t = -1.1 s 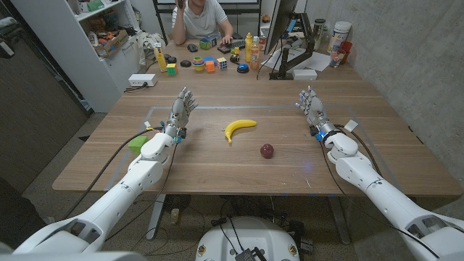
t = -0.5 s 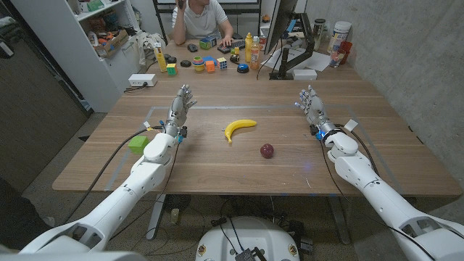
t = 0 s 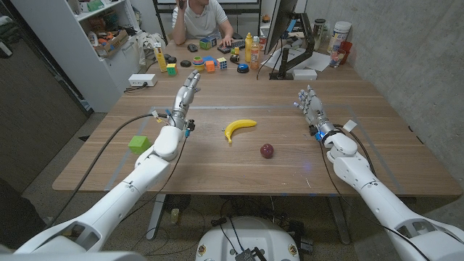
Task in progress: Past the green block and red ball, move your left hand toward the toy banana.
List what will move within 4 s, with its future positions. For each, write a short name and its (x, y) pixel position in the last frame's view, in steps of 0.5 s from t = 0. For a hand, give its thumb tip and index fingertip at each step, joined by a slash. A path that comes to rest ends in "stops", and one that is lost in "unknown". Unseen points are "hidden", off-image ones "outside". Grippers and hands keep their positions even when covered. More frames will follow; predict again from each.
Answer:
left robot hand: (199, 75)/(196, 70) (219, 75)/(212, 65) (235, 82)/(227, 64) (245, 93)/(239, 71) (250, 104)/(245, 83) (255, 115)/(251, 95) (259, 126)/(256, 107) (258, 134)/(256, 115) (257, 133)/(254, 115)

